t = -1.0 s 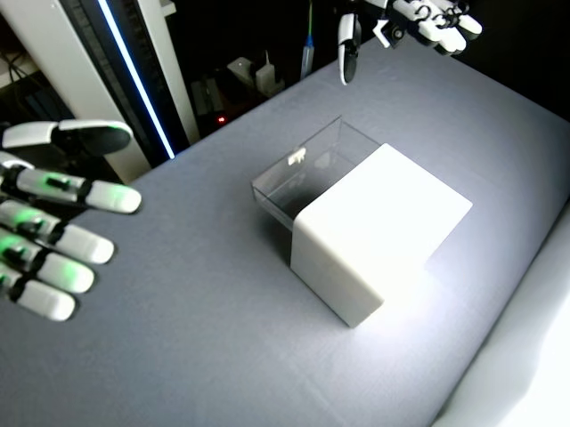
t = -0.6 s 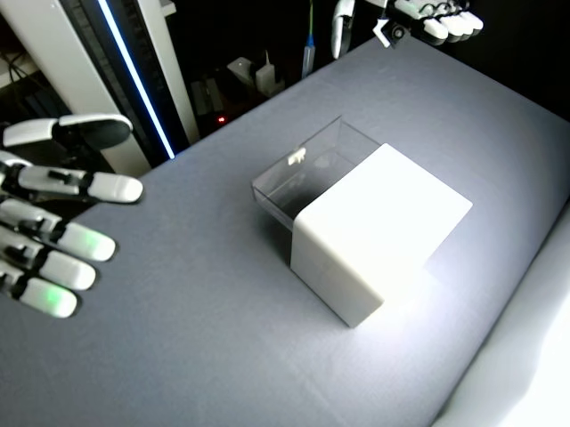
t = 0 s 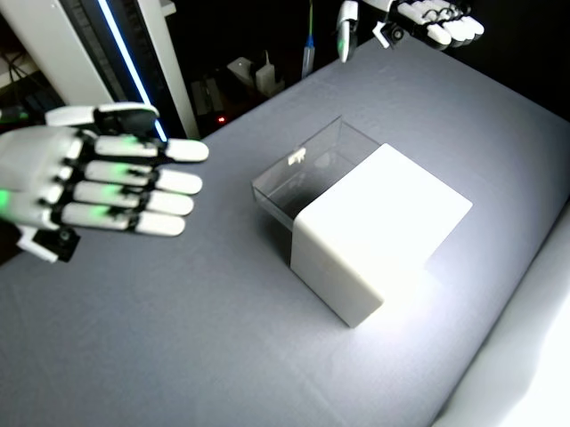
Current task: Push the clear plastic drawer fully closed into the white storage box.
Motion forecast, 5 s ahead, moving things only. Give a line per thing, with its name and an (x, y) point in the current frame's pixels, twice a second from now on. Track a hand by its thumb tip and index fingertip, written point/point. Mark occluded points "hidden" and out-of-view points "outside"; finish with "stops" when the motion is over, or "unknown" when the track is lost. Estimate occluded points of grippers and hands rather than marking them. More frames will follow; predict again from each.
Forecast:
clear plastic drawer: (331, 188) (331, 188) (331, 188) (331, 188) (331, 188) (331, 188) (336, 191) (346, 198) (356, 205) (365, 212) (376, 220)
left robot hand: (158, 114)/(208, 151) (168, 90)/(242, 114) (179, 76)/(249, 69) (188, 86)/(262, 92) (196, 96)/(274, 115) (207, 109)/(281, 128) (214, 121)/(287, 141) (221, 132)/(293, 152) (225, 136)/(299, 158) (231, 141)/(306, 163) (240, 148)/(315, 169)
right robot hand: (344, 61)/(448, 43) (350, 64)/(452, 44) (351, 67)/(452, 50) stops

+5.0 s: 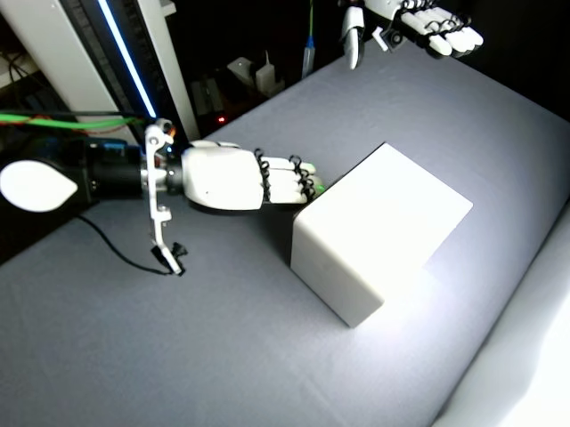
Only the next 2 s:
left robot hand: (240, 148)/(315, 169) (242, 151)/(315, 175) (222, 149)/(294, 179) (201, 147)/(273, 182) (184, 145)/(256, 185)

